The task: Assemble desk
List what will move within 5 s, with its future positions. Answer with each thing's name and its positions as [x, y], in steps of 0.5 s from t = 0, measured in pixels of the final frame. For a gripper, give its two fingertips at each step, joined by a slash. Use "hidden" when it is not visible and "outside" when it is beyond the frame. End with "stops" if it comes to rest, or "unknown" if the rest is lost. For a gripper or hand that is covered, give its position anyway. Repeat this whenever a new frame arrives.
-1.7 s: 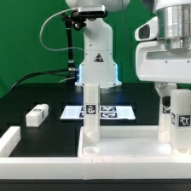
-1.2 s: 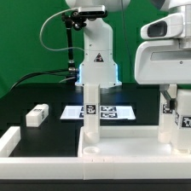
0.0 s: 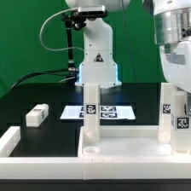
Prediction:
white desk leg: [182, 123] [183, 122] [183, 122] [183, 122] [184, 122] [183, 122] [182, 122] [182, 122] [182, 122] [178, 123] [180, 123]
gripper: [186, 110]/outside [187, 110]/outside [163, 111]/outside [173, 110]/outside [178, 110]/outside [176, 110]/[186, 112] [176, 110]/[184, 113] [166, 109]/outside [163, 111]/outside [171, 110]/[188, 109] [172, 109]/[189, 110]

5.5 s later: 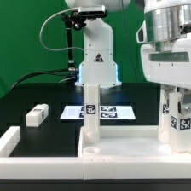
gripper: [176, 109]/[184, 111] [177, 107]/[189, 113] [173, 106]/outside [161, 110]/outside [171, 110]/[188, 109] [172, 109]/[189, 110] [178, 108]/[186, 112] [180, 109]/[185, 112] [171, 110]/outside [163, 112]/outside [174, 112]/[189, 113]

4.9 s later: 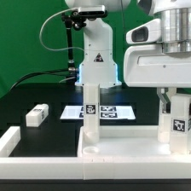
white desk leg: [181, 124] [178, 125] [175, 125] [172, 125] [170, 124] stops
white desk top: [137, 144] [133, 143] [130, 141] [127, 141] stops
white desk leg: [92, 113] [92, 109] [93, 105] [92, 107] [91, 109] stops
gripper: [171, 112]/outside [174, 110]/[186, 113] [177, 111]/[176, 115] [177, 109]/[174, 118] [165, 82]/[163, 86] [165, 85]/[164, 90] [122, 71]/[131, 70] [105, 68]/[125, 63] [63, 70]/[91, 65] [29, 89]/[59, 85] [28, 96]/[56, 91]

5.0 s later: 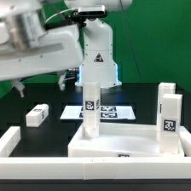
white desk leg: [37, 115] [37, 115] [37, 115] [37, 115] [37, 115] [37, 115] [38, 115] [34, 90] [33, 89] [52, 75] [63, 90]
gripper: [28, 96]/[56, 91] [12, 103]/[38, 99] [14, 114]/[39, 111] [13, 116]/[37, 114] [21, 118]/[44, 117] [27, 118]/[37, 118] [27, 118]/[37, 118] [23, 85]/[35, 84] [20, 80]/[33, 80] [41, 53]/[56, 52] [57, 65]/[72, 65]

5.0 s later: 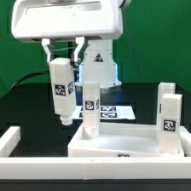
white desk leg: [63, 90] [69, 93] [74, 95] [73, 99] [75, 100] [58, 88] [70, 99] [80, 109] [82, 116] [82, 118] [82, 119]
gripper: [57, 65]/[72, 65] [63, 68]/[79, 68] [69, 68]/[85, 68] [68, 72]/[84, 72] [70, 73]/[85, 73] [52, 61]/[68, 61] [64, 71]/[79, 71] [74, 84]/[89, 84] [76, 88]/[92, 88] [76, 94]/[92, 94] [70, 94]/[98, 94]

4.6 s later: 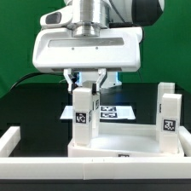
white desk leg: [170, 124] [170, 124] [170, 124] [170, 124] [170, 124] [170, 124] [176, 122] [180, 123] stops
white desk leg: [82, 119] [82, 119] [82, 119] [82, 119] [82, 119] [79, 118] [85, 119] [89, 122] stops
white desk top: [127, 142] [127, 142] [127, 142] [127, 142] [127, 142] [127, 142] [131, 141] [134, 143] stops
gripper: [76, 94]/[92, 94] [68, 94]/[100, 94] [67, 94]/[101, 94] [72, 101]/[106, 98] [58, 104]/[92, 101] [70, 103]/[83, 103] [78, 103]/[85, 105] [85, 105]/[84, 108] [87, 103]/[109, 106] [76, 105]/[109, 104] [81, 109]/[106, 107]

